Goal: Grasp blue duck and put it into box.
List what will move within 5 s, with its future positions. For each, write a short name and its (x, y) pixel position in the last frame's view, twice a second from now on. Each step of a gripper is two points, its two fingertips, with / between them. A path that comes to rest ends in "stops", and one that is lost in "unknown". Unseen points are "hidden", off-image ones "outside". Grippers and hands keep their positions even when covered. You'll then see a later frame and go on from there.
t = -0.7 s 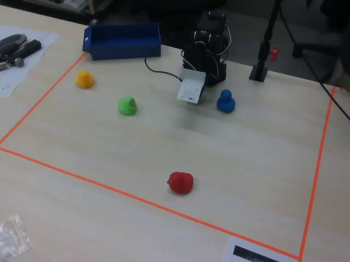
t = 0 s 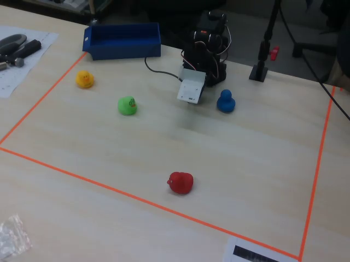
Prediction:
blue rubber duck: (226, 102) (226, 102) (226, 102) (226, 102) (226, 102) (226, 102) (226, 102) hidden hidden (213, 103) (144, 77)
gripper: (190, 104)/(190, 104) (190, 104)/(190, 104) (190, 104)/(190, 104) (190, 104)/(190, 104) (196, 96)/(196, 96) (211, 84)/(231, 82) (222, 102)/(245, 100) (220, 107)/(241, 105) (216, 107)/(235, 106) (211, 109)/(216, 109) (149, 90)/(152, 92)

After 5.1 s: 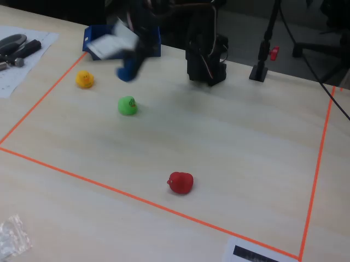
blue rubber duck: (127, 70) (127, 30) (128, 13) (130, 30) (131, 42) stops
gripper: (122, 75)/(125, 77) outside (130, 19)/(129, 21) (133, 32)/(131, 37) (120, 25)/(115, 35) (108, 37)/(108, 37) (181, 103)/(181, 103) (188, 106)/(188, 106) (190, 104)/(190, 104) stops

